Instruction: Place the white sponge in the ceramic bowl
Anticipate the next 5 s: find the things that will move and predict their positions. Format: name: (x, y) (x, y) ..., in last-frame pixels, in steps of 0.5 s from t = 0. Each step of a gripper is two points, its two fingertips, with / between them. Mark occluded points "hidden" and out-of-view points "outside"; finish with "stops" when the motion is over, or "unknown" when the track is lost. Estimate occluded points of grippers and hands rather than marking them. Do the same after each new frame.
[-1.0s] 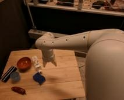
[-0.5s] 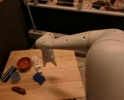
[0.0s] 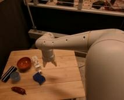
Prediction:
blue sponge: (39, 78) (39, 78) (39, 78) (39, 78) (39, 78) (39, 78) (39, 78) (39, 78) (40, 79) (40, 79) (35, 77)
robot's right gripper: (44, 66)/(56, 65) (44, 66)/(56, 65) (44, 66)/(56, 65) (38, 68)/(50, 64) (33, 80)/(42, 71) (34, 82)/(42, 73) (34, 83)/(42, 74) (35, 84)/(42, 75) (36, 85)/(44, 75) (37, 83)/(43, 76) (35, 82)/(41, 75)

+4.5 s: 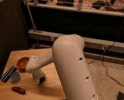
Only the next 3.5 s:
blue sponge: (40, 79) (35, 77) (29, 74) (24, 71) (22, 65) (21, 62) (23, 64) (25, 65)
robot's right gripper: (37, 83)/(43, 76) (35, 82)/(41, 75) (25, 79)/(32, 71) (18, 76)/(26, 67) (16, 70)/(24, 62) (15, 65)/(23, 57) (15, 65)/(25, 55) (16, 68)/(26, 57)

